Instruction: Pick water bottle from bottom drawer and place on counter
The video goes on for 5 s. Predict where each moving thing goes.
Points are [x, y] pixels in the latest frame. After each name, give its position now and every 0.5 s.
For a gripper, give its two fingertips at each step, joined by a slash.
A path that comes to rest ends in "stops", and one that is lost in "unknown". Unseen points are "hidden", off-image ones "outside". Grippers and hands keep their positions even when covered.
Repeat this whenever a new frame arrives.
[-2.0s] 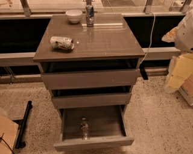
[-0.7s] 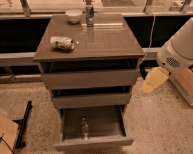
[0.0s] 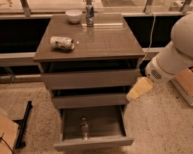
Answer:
robot gripper: [128, 99]/[157, 68] [125, 100]/[155, 72] [120, 102]/[151, 78] [111, 105]/[143, 89] [106, 108]/[137, 96] [104, 110]/[134, 102] [104, 112]/[133, 105] [101, 112]/[129, 110] [98, 112]/[125, 114] [96, 111]/[120, 117] [95, 112]/[119, 118]

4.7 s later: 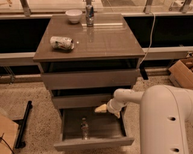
robot gripper: [95, 111]/[119, 118] [95, 112]/[118, 119] [92, 113]/[115, 121] [89, 115]/[112, 123] [85, 116]/[107, 124] [81, 119]/[102, 126] [77, 122]/[98, 129] [75, 125]/[95, 131] [76, 127]/[93, 133] [80, 130]/[90, 133] [83, 129]/[90, 132]

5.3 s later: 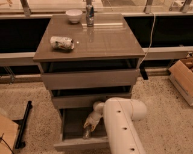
clear plastic water bottle: [88, 128] [92, 126] [99, 125] [107, 124] [117, 122] [127, 106] [136, 89] [140, 72] [142, 64] [136, 57] [128, 49]
robot gripper: [84, 128]/[92, 131] [88, 125]/[96, 129] [95, 124]/[103, 128] [103, 124]/[112, 127] [112, 123]/[122, 125] [122, 108]/[134, 107] [130, 91]/[144, 89] [133, 76]/[148, 74] [135, 68]/[150, 66] [130, 60]/[144, 58] [123, 51]/[136, 50]

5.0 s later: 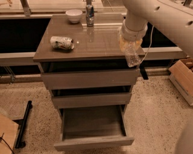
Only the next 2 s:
clear plastic water bottle: [128, 49] [121, 45] [115, 43] [111, 43] [108, 43]
robot gripper: [123, 51]/[136, 50] [116, 46]/[129, 45] [110, 43]/[122, 44] [105, 42]/[119, 43] [100, 41]/[116, 41]

